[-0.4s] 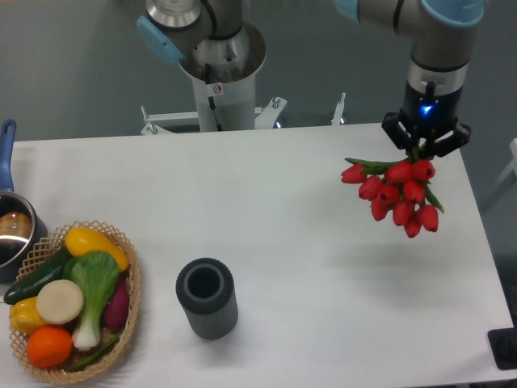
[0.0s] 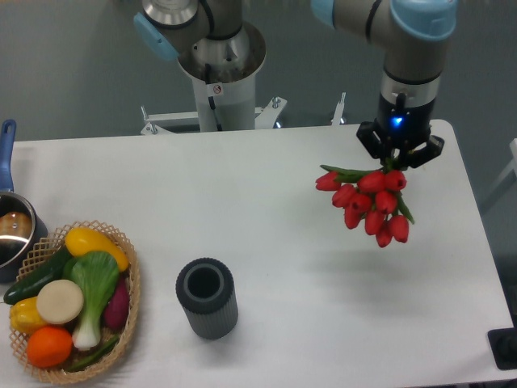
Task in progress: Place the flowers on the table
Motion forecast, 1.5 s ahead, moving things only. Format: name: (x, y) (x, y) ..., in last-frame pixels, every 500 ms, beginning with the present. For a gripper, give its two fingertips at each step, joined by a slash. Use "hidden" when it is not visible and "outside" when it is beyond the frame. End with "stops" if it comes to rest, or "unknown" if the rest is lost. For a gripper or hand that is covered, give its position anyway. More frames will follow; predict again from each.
red tulip bouquet: (372, 199) (362, 217) (363, 236) (364, 254)
robot gripper: (385, 162)/(400, 166) (375, 183)/(389, 188) (376, 193)/(406, 202) (377, 203)/(422, 216)

